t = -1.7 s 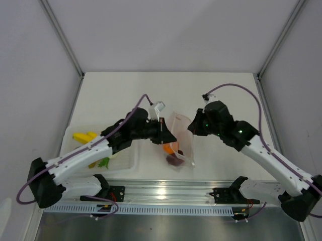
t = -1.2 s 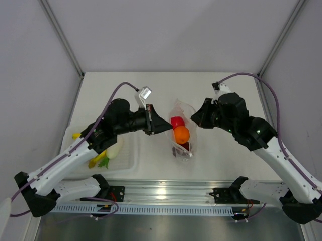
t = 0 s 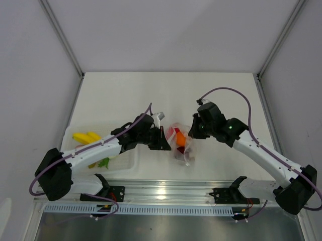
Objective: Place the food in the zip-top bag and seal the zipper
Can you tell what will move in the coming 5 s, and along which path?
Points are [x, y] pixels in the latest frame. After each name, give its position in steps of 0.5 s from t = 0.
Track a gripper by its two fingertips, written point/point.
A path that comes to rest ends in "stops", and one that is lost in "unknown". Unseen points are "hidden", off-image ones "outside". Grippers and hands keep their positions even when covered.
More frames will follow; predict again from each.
clear zip-top bag: [180, 143] [182, 141] [184, 139] [186, 139] [188, 140] stops
orange fruit: [180, 139] [183, 140] [186, 141] [187, 142] [189, 144] [189, 145] [189, 145] [188, 145] [187, 146] [189, 145] [190, 145]
bright red fruit: [173, 133] [177, 133] [180, 133] [182, 134] stops
dark maroon fruit: [182, 153] [185, 153] [187, 153] [188, 155] [188, 157] stops
robot's left gripper: [171, 148]/[171, 148] [172, 131]/[178, 132] [135, 124]/[150, 122] [92, 140]/[106, 128] [89, 157]/[100, 144] [96, 158]/[107, 147] [98, 155]/[108, 144] [86, 146]/[97, 135] [86, 145]/[98, 135] [88, 146]/[97, 140] [87, 146]/[97, 139]
robot's right gripper: [189, 134]/[189, 134] [191, 120]/[191, 120] [190, 123]/[190, 123] [191, 127]/[191, 127] [190, 129]/[190, 129] [191, 129]/[191, 129] [190, 129]/[190, 129] [186, 129]/[186, 129] [184, 130]/[184, 130] [188, 129]/[188, 129] [189, 128]/[189, 128]

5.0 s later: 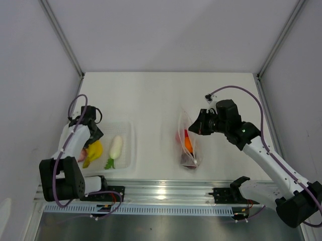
clear zip-top bag: [189, 141] [189, 140] [185, 138] [183, 137] [183, 137] [185, 139] [186, 143] [185, 145] [183, 145] [179, 146] [184, 143]
yellow banana bunch: [91, 148] [104, 132] [132, 117] [160, 109] [174, 114] [180, 123] [181, 129] [179, 133] [179, 138] [177, 141] [183, 140]
orange fruit: [190, 145] [189, 144] [186, 142] [184, 142] [184, 141] [186, 143] [188, 146] [188, 148] [186, 147] hidden hidden
dark maroon fruit: [189, 160] [189, 159] [186, 157] [185, 156] [184, 154] [187, 157] [192, 159] [194, 158] [190, 162] [183, 162] [190, 159]
robot's left gripper: [87, 146]/[97, 139] [90, 132]/[101, 124] [139, 117]/[145, 114] [162, 106]/[162, 104] [177, 112]/[174, 108] [182, 122]/[180, 117] [183, 131]/[182, 129] [181, 135]/[183, 135] [179, 139]/[187, 137] [174, 140]/[186, 140] [160, 125]/[177, 129]
robot's right gripper: [189, 128]/[189, 128] [189, 129]/[189, 129] [188, 124]/[188, 124] [187, 123]/[187, 123] [186, 122]/[186, 122] [187, 122]/[187, 122] stops

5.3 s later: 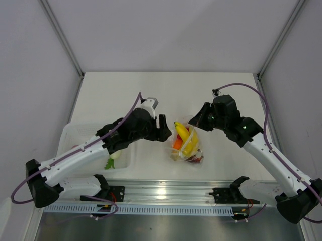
clear zip-top bag: [186, 142] [188, 141] [187, 140] [188, 140] [183, 135] [180, 140] [186, 141] [188, 142] stops
orange fruit: [179, 145] [179, 145] [178, 145] [179, 144] [173, 140] [171, 143] [177, 143] [181, 144] stops
dark maroon fruit: [194, 157] [195, 157] [192, 156] [191, 156] hidden [182, 158] [188, 160] [191, 161] stops
robot's left gripper: [157, 130]/[170, 133] [168, 141]/[169, 141] [185, 131]/[185, 131] [178, 141]/[178, 141] [177, 129]/[177, 129] [176, 136]/[176, 136] [177, 134]/[177, 134] [163, 127]/[176, 130] [116, 123]/[132, 119] [103, 147]/[118, 137] [81, 156]/[88, 139]
robot's right gripper: [190, 122]/[190, 122] [190, 122]/[190, 122] [191, 123]/[191, 123] [197, 124]/[197, 124] [196, 120]/[196, 120] [191, 128]/[191, 128] [195, 126]/[195, 126] [195, 126]/[195, 126] [195, 127]/[195, 127] [193, 128]/[193, 128] [191, 130]/[191, 130]

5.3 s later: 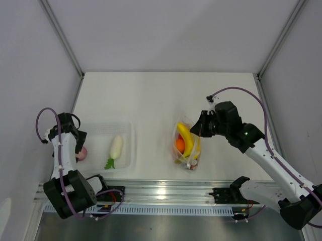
red onion: [80, 153] [80, 153] [80, 153] [93, 135] [137, 112] [173, 122] [180, 126] [179, 131] [176, 145] [176, 148] [176, 148]
robot's left gripper: [76, 160]/[82, 143] [74, 161]/[79, 145] [75, 159]/[79, 147] [83, 145]/[90, 132] [135, 109]/[143, 108] [175, 119]/[180, 128] [180, 122]/[186, 131] [177, 128]/[184, 137] [174, 120]/[183, 134] [154, 108]/[168, 118] [107, 120]/[123, 113]

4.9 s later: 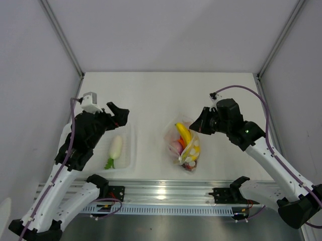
white radish with green leaves: [115, 151] [115, 151] [115, 151] [116, 151] [116, 145] [132, 128] [157, 118] [179, 117] [181, 127] [182, 137] [183, 141]
robot's left gripper: [112, 114]/[128, 110] [102, 143]/[116, 132] [105, 147]/[119, 137] [110, 153]/[122, 143] [111, 148]/[116, 142] [130, 120]/[136, 117] [161, 109]/[166, 108] [180, 111]/[185, 110] [181, 121]/[187, 120] [181, 132]/[188, 131] [174, 132]/[188, 132]

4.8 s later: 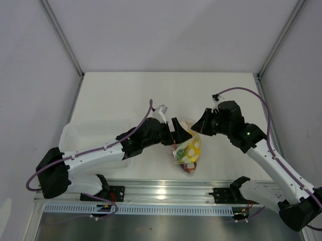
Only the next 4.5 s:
clear zip-top bag: [186, 146] [185, 145] [185, 145] [186, 144] [184, 145] [179, 146] [167, 148] [167, 148] [166, 146] [171, 143]
yellow banana bunch: [191, 144] [192, 144] [192, 144] [193, 144] [191, 144] [185, 145] [173, 146] [173, 146] [171, 145] [176, 143]
red onion: [178, 149] [177, 148] [177, 148] [178, 147] [176, 149] [174, 151] hidden hidden hidden [166, 153]
white radish with green leaves: [183, 142] [183, 140] [184, 140] [184, 140] [182, 140] [174, 143] [160, 150] [160, 149] [160, 148] [167, 143]
robot's left gripper: [178, 137]/[191, 136] [163, 122]/[178, 125] [158, 126]/[174, 130] [179, 123]/[184, 124] [181, 125]/[181, 125] [165, 126]/[165, 126] [166, 130]/[166, 130] stops
robot's right gripper: [192, 127]/[192, 127] [192, 128]/[192, 128] [193, 128]/[193, 128] [192, 129]/[192, 129] [187, 129]/[197, 130] [180, 157]/[190, 151] [181, 169]/[189, 162] [174, 173]/[181, 165] [168, 165]/[171, 162] [179, 156]/[179, 156]

